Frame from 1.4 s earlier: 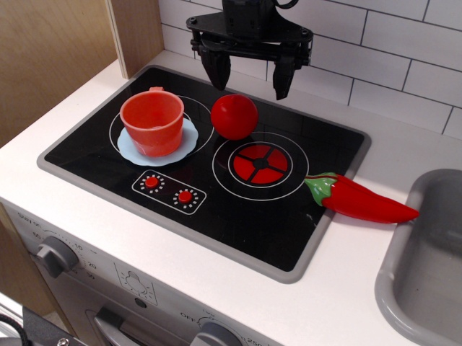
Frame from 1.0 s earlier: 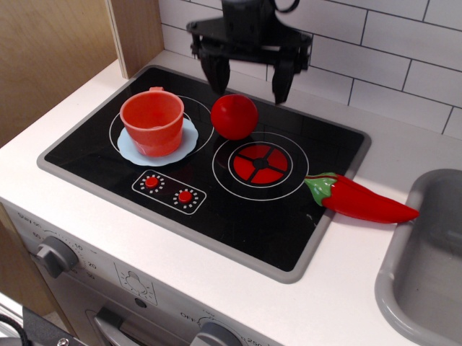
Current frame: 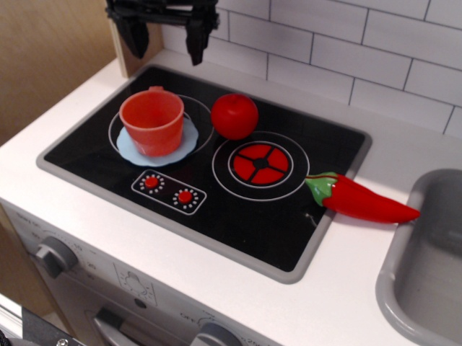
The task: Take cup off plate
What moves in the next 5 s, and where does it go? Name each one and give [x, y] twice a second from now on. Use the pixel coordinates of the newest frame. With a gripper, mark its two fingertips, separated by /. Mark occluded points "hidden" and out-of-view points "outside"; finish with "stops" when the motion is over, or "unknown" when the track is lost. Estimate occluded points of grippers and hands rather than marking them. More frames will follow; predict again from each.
red cup: [153, 123] [153, 123] [153, 123] [153, 125] [153, 126] [173, 118] [192, 109] [214, 107] [255, 135] [273, 159] [277, 168]
black gripper: [139, 58]/[196, 65] [132, 79]/[187, 79] [130, 94]/[179, 90] [138, 98]/[171, 95] [147, 102]/[163, 100] [169, 92]/[187, 91] [191, 82]/[211, 83] [216, 78]/[237, 80] [258, 105]/[280, 108] [278, 130]/[300, 134] [278, 138]/[304, 143]

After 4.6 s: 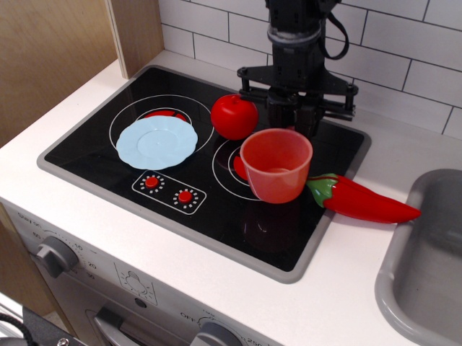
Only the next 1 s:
black gripper: [282, 136]/[304, 139] [277, 139]/[305, 144] [268, 138]/[326, 150]

